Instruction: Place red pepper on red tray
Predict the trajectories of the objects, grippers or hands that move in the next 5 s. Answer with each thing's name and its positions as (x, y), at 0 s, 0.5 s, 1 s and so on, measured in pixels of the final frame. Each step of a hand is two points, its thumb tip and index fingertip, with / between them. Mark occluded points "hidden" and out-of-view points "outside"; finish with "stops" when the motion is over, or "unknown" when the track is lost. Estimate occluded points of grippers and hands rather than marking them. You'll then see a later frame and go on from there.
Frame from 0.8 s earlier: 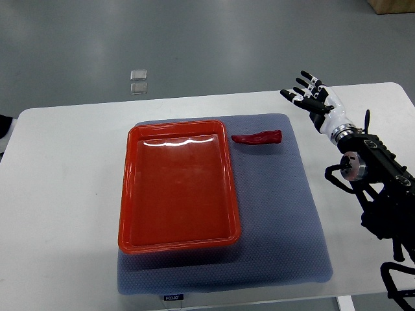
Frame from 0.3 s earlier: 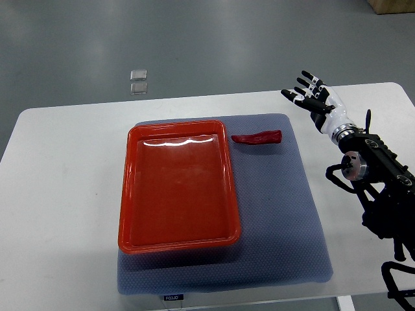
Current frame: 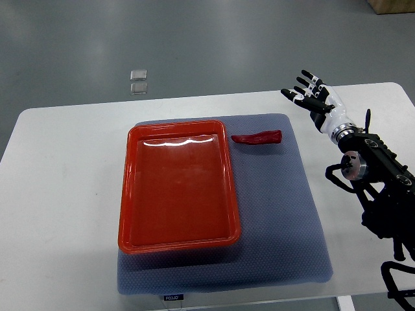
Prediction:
red pepper: (259, 138) (259, 138) (259, 138) (259, 138) (259, 138) (259, 138) (259, 138) (259, 138) (260, 134) (241, 121) (198, 133)
right robot hand: (282, 91)/(303, 72) (284, 88)/(305, 68) (285, 86)/(306, 65) (270, 100)/(280, 64) (260, 127)/(251, 87) (261, 147)/(242, 116) (263, 148)/(246, 127) (264, 147)/(249, 130) (265, 140)/(254, 128) (247, 129)/(235, 116) (205, 141)/(192, 127)

